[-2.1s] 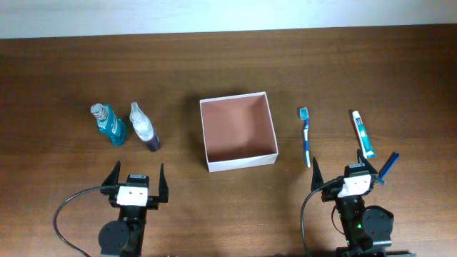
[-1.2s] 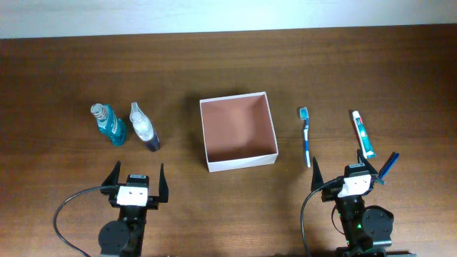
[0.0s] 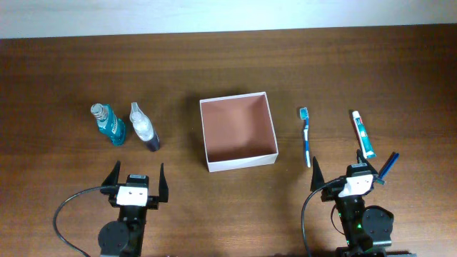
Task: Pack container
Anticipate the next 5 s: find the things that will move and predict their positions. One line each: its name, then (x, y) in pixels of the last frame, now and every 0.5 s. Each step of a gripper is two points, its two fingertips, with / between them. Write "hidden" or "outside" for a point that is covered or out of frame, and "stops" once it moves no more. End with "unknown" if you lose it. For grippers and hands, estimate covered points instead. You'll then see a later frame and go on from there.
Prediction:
clear pump bottle with purple liquid: (145, 129) (145, 129) (145, 129) (145, 129) (145, 129) (146, 130) (146, 131) (146, 133) (194, 126) (243, 119) (254, 117)
robot's left gripper: (121, 161)/(161, 164) (106, 151)/(150, 151) (115, 128)/(156, 131) (128, 127)/(165, 127) (126, 133)/(161, 129) (135, 124)/(153, 122) (138, 126)/(151, 124) (137, 127)/(151, 126) (180, 91)/(196, 93) (243, 104)/(257, 108) (245, 106)/(263, 111)
robot's right gripper: (315, 158)/(353, 152) (323, 145)/(362, 141) (323, 131)/(362, 130) (321, 131)/(359, 130) (321, 132)/(359, 130) (321, 132)/(360, 130) (321, 132)/(360, 130) (321, 132)/(360, 131) (338, 129)/(379, 133) (353, 129)/(394, 138) (353, 128)/(393, 137)

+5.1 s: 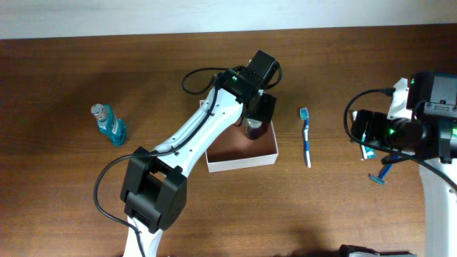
teal mouthwash bottle: (110, 126) (110, 126) (110, 126) (110, 126) (110, 126) (113, 125) (155, 112) (204, 98) (216, 112) stops
robot's left gripper: (241, 105)/(268, 111) (201, 83)/(241, 91) (71, 105)/(111, 93) (88, 118)/(123, 110) (97, 121)/(129, 114) (106, 120)/(121, 117) (105, 109)/(117, 107) (198, 92)/(212, 95) (212, 105)/(224, 107) (208, 104)/(229, 107) (180, 75)/(214, 83)
robot's right gripper: (353, 128)/(393, 137) (353, 128)/(393, 137) (353, 128)/(393, 137) (352, 128)/(393, 137) (352, 128)/(393, 137) (352, 128)/(393, 137) (352, 128)/(393, 137) (352, 128)/(393, 137) (352, 128)/(393, 137) (352, 129)/(393, 138) (358, 130)/(381, 134)

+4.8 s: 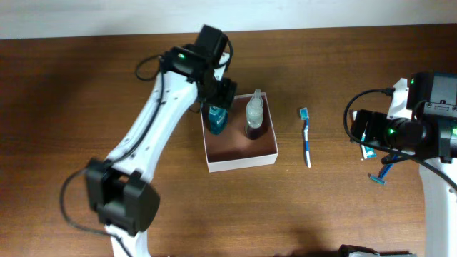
blue and white toothbrush: (306, 137) (306, 137) (306, 137) (306, 137) (306, 137) (306, 137) (306, 137) (307, 137) (313, 137) (317, 138) (316, 140)
robot's left gripper: (204, 96)/(230, 101) (107, 82)/(145, 81) (99, 89)/(136, 85) (99, 89)/(136, 85) (98, 88)/(136, 85) (96, 89)/(138, 85) (86, 92)/(128, 85) stops
robot's right gripper: (352, 128)/(393, 137) (333, 131)/(333, 131) (288, 142)/(288, 142) (274, 143)/(275, 143) (283, 134)/(283, 134) (309, 121)/(338, 122) (304, 138)/(325, 139) (303, 142)/(323, 142) (315, 144)/(316, 144) (316, 145)/(316, 145) (296, 107)/(296, 107)

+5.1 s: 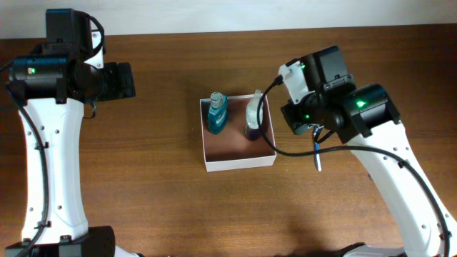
blue and white toothbrush: (316, 141) (316, 141) (316, 141) (316, 141) (317, 141) (323, 133) (262, 133) (235, 141) (238, 148) stops
robot's right gripper: (293, 108)/(293, 108) (312, 111)/(335, 108) (306, 137)/(325, 137) (307, 139)/(323, 140) (315, 139)/(316, 139) (319, 133)/(319, 133) (261, 125)/(261, 125) (235, 144)/(235, 144) (233, 138)/(238, 125) (378, 105)/(412, 111) (353, 131)/(378, 136)

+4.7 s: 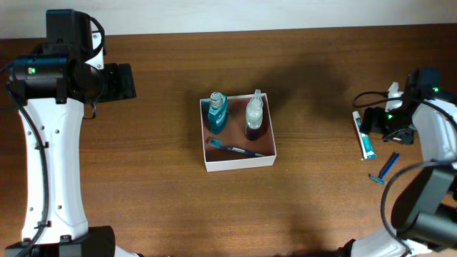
toothpaste tube: (363, 135) (362, 135) (361, 134) (353, 130) hidden hidden hidden (239, 155) stops
robot's right gripper: (360, 130)/(388, 137) (348, 135)/(372, 139) (356, 137)/(361, 137) (355, 140)/(355, 140) (286, 110)/(286, 110) (249, 138)/(249, 138) (245, 146)/(246, 142) (262, 113)/(280, 96) (402, 136)/(433, 162) (373, 160)/(398, 185) (385, 170)/(392, 177)

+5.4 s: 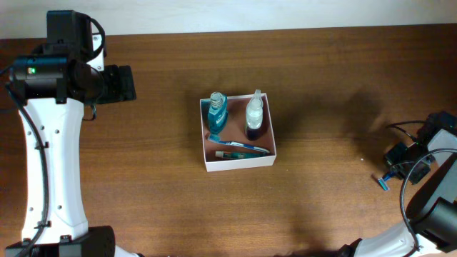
blue disposable razor: (394, 173) (378, 153) (299, 100) (227, 138) (233, 149) hidden hidden hidden hidden hidden hidden
robot's left gripper: (87, 95)/(129, 89) (87, 95)/(129, 89) (87, 95)/(129, 89) (87, 95)/(129, 89) (87, 95)/(129, 89) (87, 95)/(129, 89) (98, 90)/(140, 86) (120, 96)/(158, 95) (121, 159)/(160, 160) (123, 181)/(162, 183) (123, 181)/(162, 183)
robot's right gripper: (388, 173)/(389, 174) (374, 155)/(374, 155) (292, 104)/(292, 104) (240, 138)/(240, 138) (239, 152)/(239, 152) (239, 146)/(245, 127) (336, 79)/(378, 79) (343, 106)/(379, 111) (338, 168)/(377, 177) (335, 169)/(372, 177) (334, 167)/(374, 169)

